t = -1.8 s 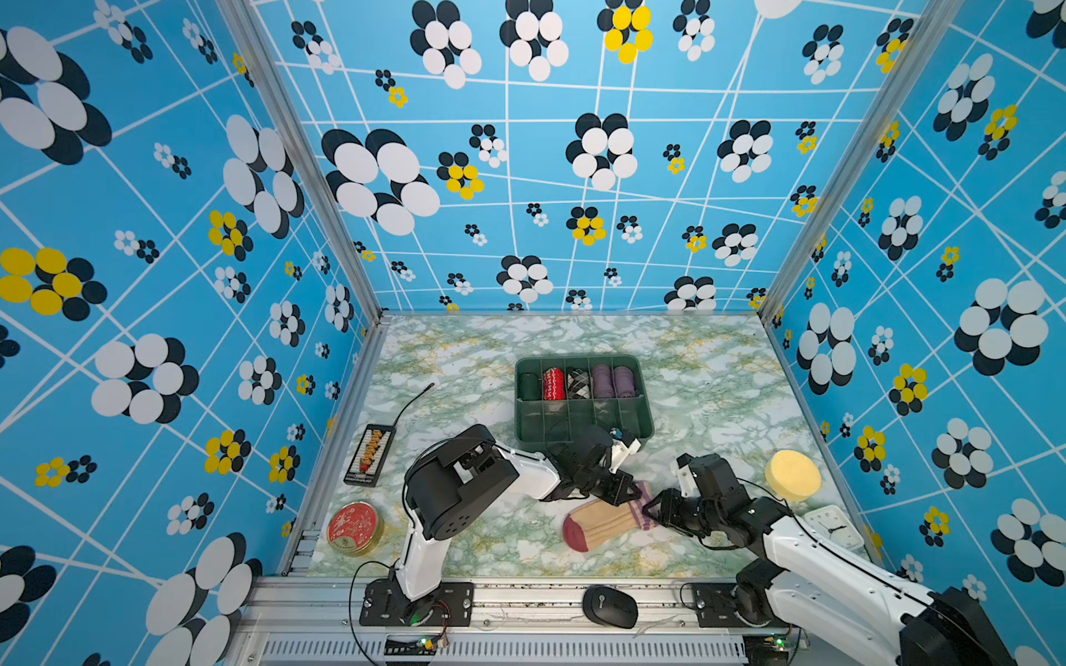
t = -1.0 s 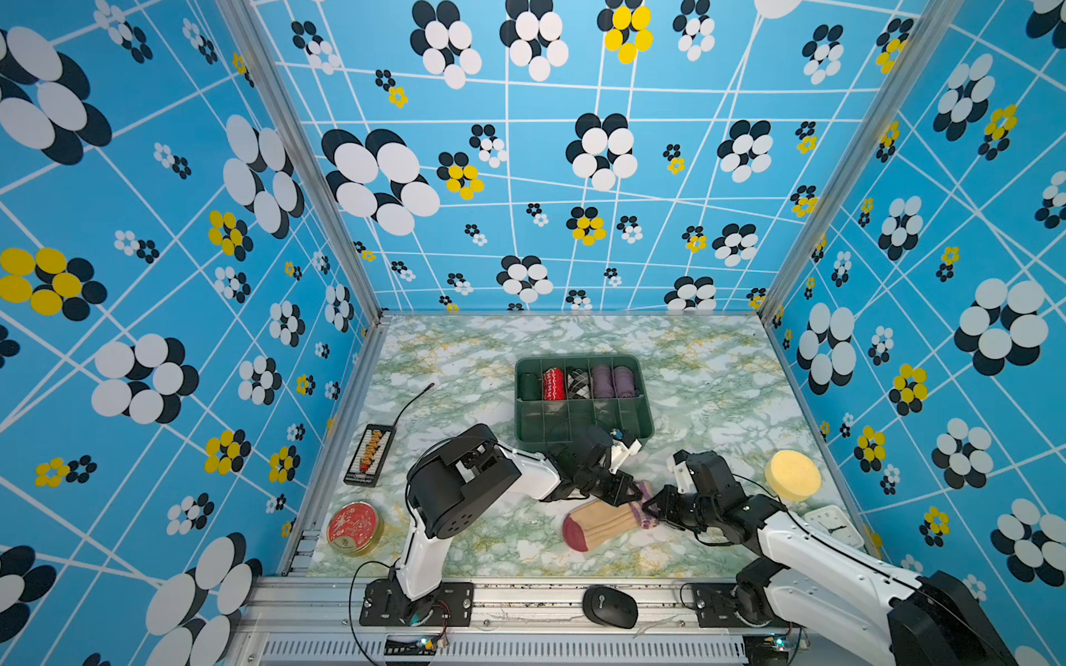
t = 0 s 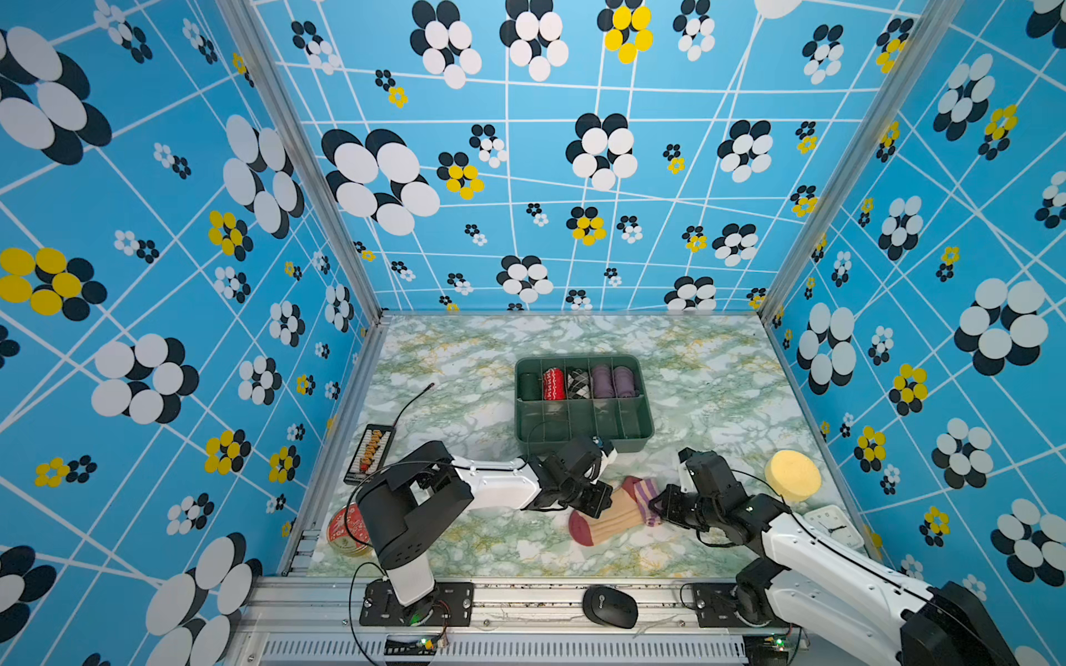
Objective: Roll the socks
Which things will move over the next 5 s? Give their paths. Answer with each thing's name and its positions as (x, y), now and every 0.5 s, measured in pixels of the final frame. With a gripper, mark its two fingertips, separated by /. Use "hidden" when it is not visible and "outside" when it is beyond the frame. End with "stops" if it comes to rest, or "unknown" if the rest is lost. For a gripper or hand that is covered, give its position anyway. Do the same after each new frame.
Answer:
beige and maroon socks: (613, 511) (618, 509) (616, 509) (615, 509) (605, 514) (595, 519) stops
robot's left gripper: (611, 504)/(611, 504) (605, 505)/(605, 505) (603, 506)/(603, 506) (600, 506)/(600, 506) (592, 510)/(592, 510) (573, 507)/(573, 507) (571, 501)/(571, 502) (586, 512)/(586, 512) (595, 507)/(595, 507) stops
robot's right gripper: (651, 505)/(655, 506) (656, 500)/(661, 501) (655, 498)/(660, 499) (650, 496)/(655, 496) (639, 493)/(645, 492) (629, 495)/(634, 493) (621, 498)/(632, 494) (617, 500)/(628, 495) (614, 502)/(628, 495) (610, 503)/(626, 495) (605, 501)/(622, 494)

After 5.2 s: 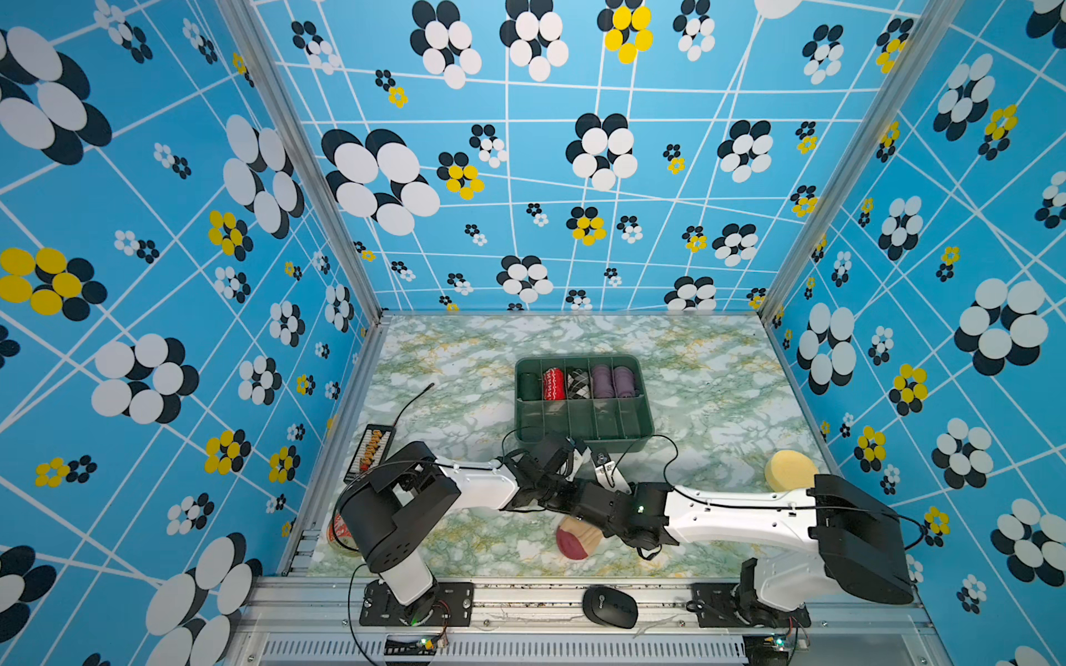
beige and maroon socks: (590, 521) (601, 513) (606, 509) (606, 508) (604, 503) (595, 492) stops
green divided organizer tray: (583, 401) (581, 400) (581, 398) (581, 398) (581, 398) (579, 396) (578, 395) (578, 395) (578, 395) (577, 391) (572, 379)
robot's left gripper: (594, 506)/(594, 506) (590, 502)/(590, 502) (594, 506)/(594, 506) (590, 517)/(590, 517) (583, 511)/(583, 511) (568, 490)/(568, 490) (604, 468)/(604, 468) (631, 481)/(631, 481) (606, 461)/(606, 461) (575, 441)/(575, 441) (572, 426)/(572, 426)
robot's right gripper: (607, 501)/(623, 494) (641, 480)/(655, 479) (662, 474)/(676, 476) (654, 476)/(668, 476) (645, 475)/(660, 475) (650, 471)/(664, 471) (660, 475)/(669, 476) (656, 476)/(663, 477) (650, 468)/(658, 469) (640, 441)/(647, 441) (635, 417)/(642, 418)

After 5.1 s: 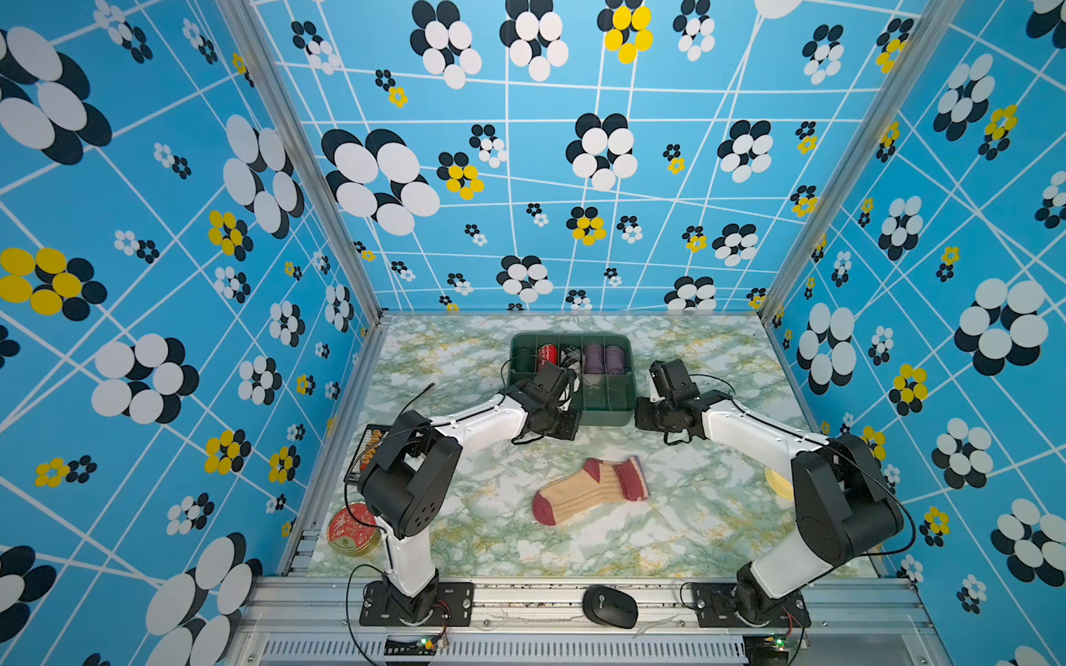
beige and maroon socks: (590, 490) (590, 490) (590, 490) (589, 490) (587, 490) (584, 490) (580, 487) (576, 484) stops
robot's left gripper: (575, 428)/(575, 428) (630, 467)/(630, 467) (628, 483)/(628, 483) (627, 481)/(627, 481) (619, 476)/(619, 476) (615, 474)/(615, 474) (612, 474)/(612, 474) (606, 472)/(606, 472) (596, 464)/(596, 464) (567, 474)/(567, 474) (561, 473)/(561, 473)
robot's right gripper: (636, 416)/(644, 416) (657, 459)/(663, 460) (656, 473)/(661, 474) (648, 481)/(654, 482) (638, 477)/(643, 478) (632, 478)/(636, 479) (624, 481)/(629, 481) (617, 484)/(620, 485) (616, 481)/(619, 481) (612, 478)/(616, 479) (607, 478)/(610, 478)

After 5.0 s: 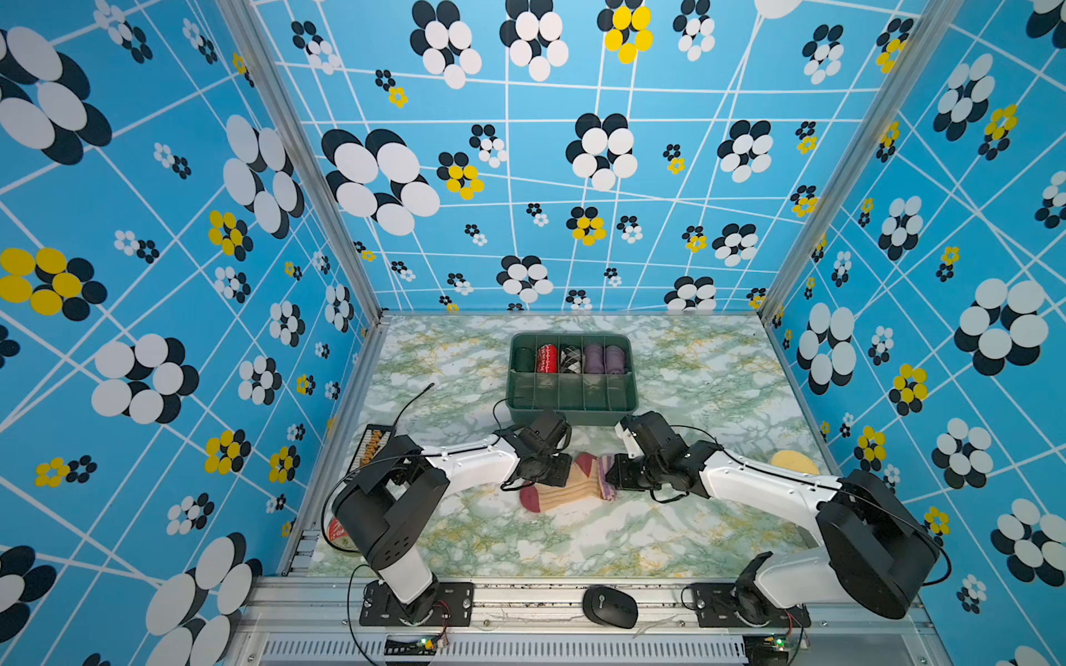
beige and maroon socks: (568, 481) (566, 481) (565, 481) (566, 480) (568, 476) (569, 469) (569, 466) (568, 465) (573, 471) (584, 485) (588, 491)
robot's left gripper: (561, 473)/(561, 473) (568, 470)/(568, 470) (592, 476)/(592, 476) (600, 485)/(600, 485) (600, 484)/(600, 484) (597, 477)/(597, 477) (597, 476)/(597, 476) (597, 475)/(597, 475) (598, 475)/(598, 475) (601, 475)/(601, 475) (619, 471)/(619, 471)

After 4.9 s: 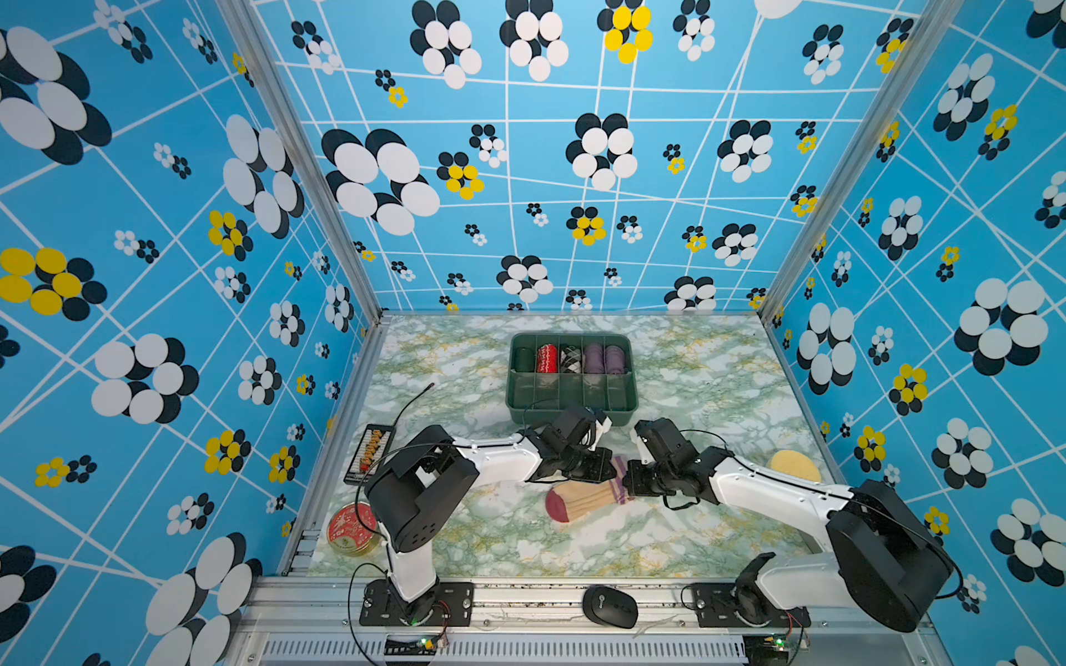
beige and maroon socks: (588, 491) (588, 491) (588, 491) (591, 491) (591, 491) (588, 491) (584, 491) (579, 492) (572, 494) (561, 491) (551, 490)
robot's left gripper: (616, 474)/(616, 474) (618, 475)/(618, 475) (618, 475)/(618, 475) (618, 476)/(618, 476) (616, 476)/(616, 476) (612, 477)/(612, 477) (610, 478)/(610, 478) (602, 482)/(602, 482) (591, 485)/(591, 485) (586, 483)/(586, 483) (575, 480)/(577, 480)
robot's right gripper: (624, 482)/(627, 482) (625, 482)/(627, 482) (624, 482)/(629, 482) (637, 464)/(646, 465) (640, 478)/(644, 479) (629, 476)/(632, 476) (625, 477)/(628, 477) (613, 477)/(615, 477) (602, 478)/(604, 478) (588, 481)/(590, 481) (580, 481)/(581, 480)

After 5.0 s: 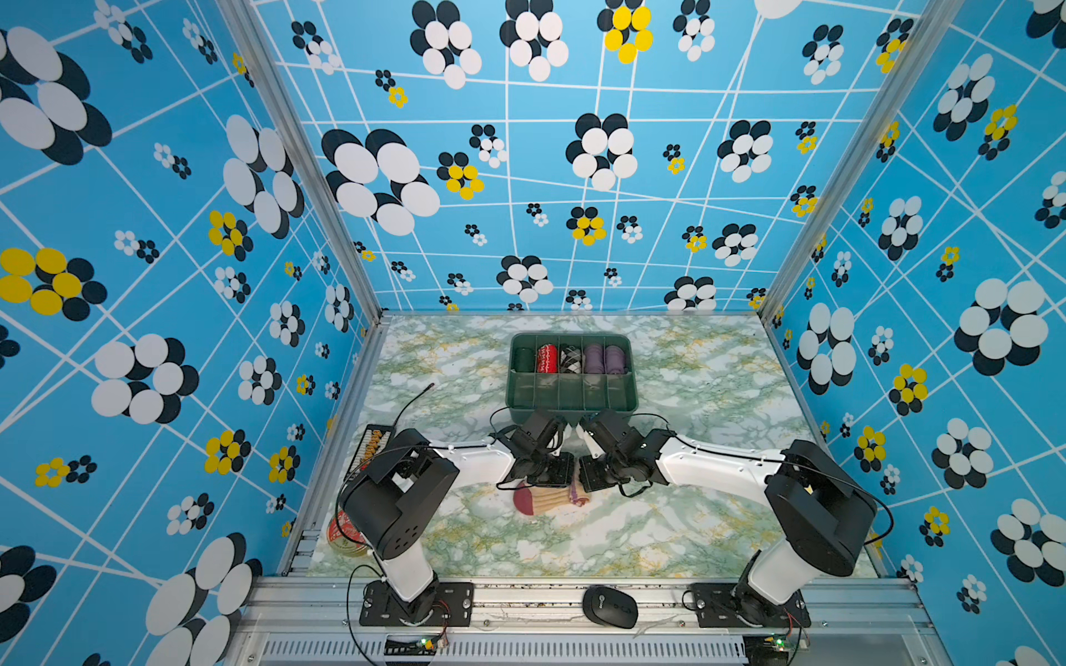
beige and maroon socks: (551, 490) (543, 488) (536, 486) (528, 484) (522, 481) stops
robot's left gripper: (575, 480)/(577, 480) (567, 476)/(570, 476) (558, 474)/(558, 474) (547, 469)/(547, 469) (541, 465)/(543, 465) (538, 462)/(538, 462) (530, 461)/(530, 461) (516, 459)/(516, 459) (510, 466)/(510, 466) (502, 484)/(502, 484) (510, 470)/(510, 470)
robot's right gripper: (580, 481)/(581, 480) (574, 478)/(575, 477) (563, 476)/(564, 476) (556, 475)/(557, 475) (550, 475)/(551, 475) (548, 475)/(548, 474) stops

